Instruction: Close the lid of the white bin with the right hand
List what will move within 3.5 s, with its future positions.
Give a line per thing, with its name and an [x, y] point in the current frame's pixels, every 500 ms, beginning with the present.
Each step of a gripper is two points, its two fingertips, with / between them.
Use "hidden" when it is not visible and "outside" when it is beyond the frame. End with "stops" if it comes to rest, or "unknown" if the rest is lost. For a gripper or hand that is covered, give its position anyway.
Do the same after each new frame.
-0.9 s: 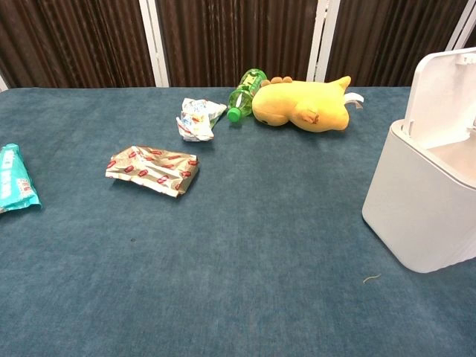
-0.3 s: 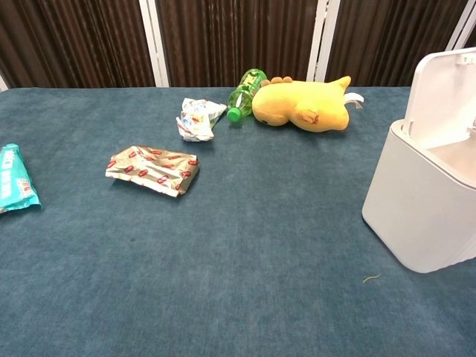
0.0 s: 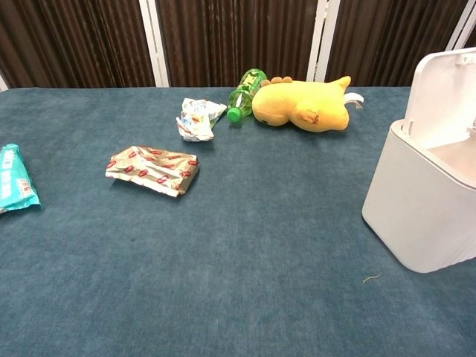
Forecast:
white bin lid: [448, 98] [448, 98] [448, 100] [449, 128] [449, 135] [449, 141] stops
right gripper: outside [451, 35]/[455, 38] [445, 51]/[450, 55] outside outside outside outside outside

